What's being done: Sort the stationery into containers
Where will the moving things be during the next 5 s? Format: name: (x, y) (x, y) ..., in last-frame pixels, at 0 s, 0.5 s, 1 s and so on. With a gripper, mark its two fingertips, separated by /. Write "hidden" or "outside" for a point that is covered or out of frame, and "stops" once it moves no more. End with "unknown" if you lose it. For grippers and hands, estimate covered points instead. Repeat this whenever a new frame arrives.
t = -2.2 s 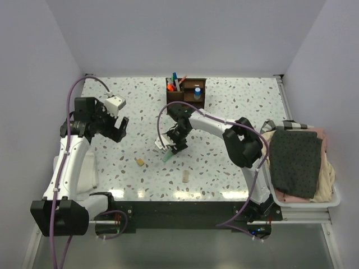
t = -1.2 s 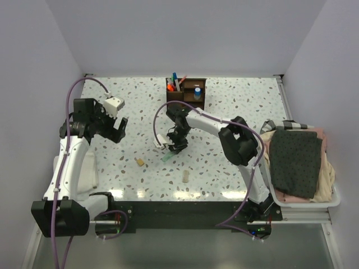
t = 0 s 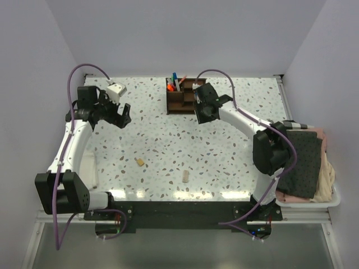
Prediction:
robot's left gripper: (115, 110)/(131, 120) (116, 112)/(131, 121) (116, 112)/(131, 121) (116, 112)/(131, 121) (116, 113)/(132, 122) (117, 114)/(132, 122) (115, 110)/(131, 119) (113, 113)/(129, 122) (110, 116)/(127, 126) (106, 116)/(124, 126) (103, 120)/(121, 129)
robot's right gripper: (200, 122)/(205, 120) (199, 117)/(204, 117) (196, 112)/(201, 112) (196, 107)/(200, 107) (196, 106)/(200, 105) (193, 106)/(201, 106) (204, 118)/(213, 118) (192, 152)/(200, 151) (190, 156)/(187, 148) (195, 167)/(187, 163) (189, 169)/(182, 167)

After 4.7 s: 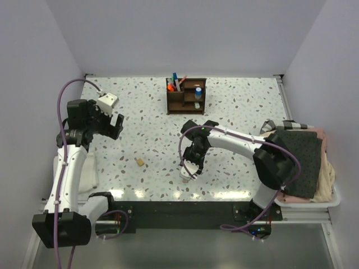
beige rectangular eraser: (186, 176) hidden hidden hidden (181, 168) (172, 154) (169, 131) hidden hidden hidden hidden
robot's left gripper: (104, 118)/(122, 127) (101, 120)/(120, 129) (99, 122)/(118, 130) (99, 122)/(118, 130) (101, 123)/(120, 130) (105, 120)/(122, 127) (101, 103)/(120, 108) (99, 99)/(118, 104) (100, 101)/(119, 106) (102, 106)/(121, 111) (103, 107)/(121, 112)
robot's right gripper: (191, 168)/(184, 164) (190, 171)/(183, 169) (191, 175)/(183, 173) (188, 174)/(183, 172) (186, 172)/(184, 171) (173, 157)/(173, 154) (171, 135)/(173, 133) (179, 121)/(182, 120) (195, 117)/(197, 117) (193, 109)/(196, 109) (192, 108)/(195, 108)

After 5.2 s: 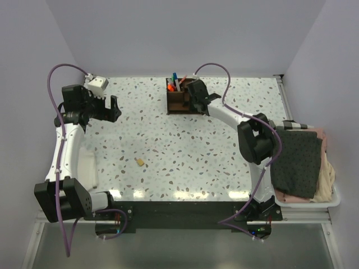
robot's left gripper: (103, 107)/(121, 112) (103, 107)/(121, 112) (103, 108)/(121, 113) (103, 108)/(121, 113) (103, 108)/(121, 113) (103, 108)/(121, 113) (104, 109)/(121, 113) (104, 113)/(122, 118) (87, 118)/(108, 119) (83, 119)/(105, 120) (83, 118)/(105, 119)
robot's right gripper: (192, 108)/(194, 108) (190, 114)/(193, 114) (190, 110)/(192, 110) (191, 108)/(193, 108) (192, 106)/(195, 106) (194, 104)/(196, 104) (190, 104)/(200, 104) (186, 118)/(194, 117) (150, 155)/(159, 150) (138, 165)/(146, 159) (138, 168)/(145, 162)

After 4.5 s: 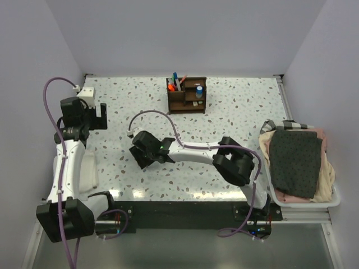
robot's right gripper: (139, 164)/(146, 158) (138, 168)/(145, 163) (138, 166)/(142, 163) (146, 164)/(146, 164) (142, 160)/(148, 151) (140, 163)/(145, 153) (142, 165)/(143, 154) (147, 163)/(141, 154) (144, 164)/(137, 156) (144, 164)/(138, 158) (142, 164)/(138, 159)

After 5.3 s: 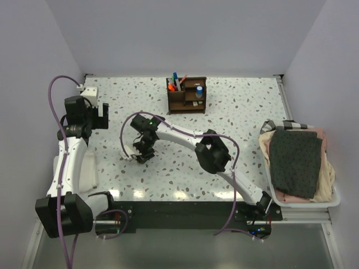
robot's left gripper: (83, 118)/(105, 120) (84, 118)/(105, 120) (85, 118)/(106, 120) (88, 116)/(109, 118) (89, 109)/(110, 111) (89, 109)/(110, 111) (90, 109)/(110, 111) (91, 109)/(111, 111) stops
robot's right gripper: (143, 164)/(138, 159) (144, 164)/(139, 158) (144, 163)/(141, 159) (157, 151)/(158, 148) (174, 118)/(177, 116) (186, 107)/(189, 105) (190, 106)/(194, 104) (188, 104)/(192, 103) (188, 105)/(194, 103) (191, 105)/(194, 104) (186, 102)/(195, 99)

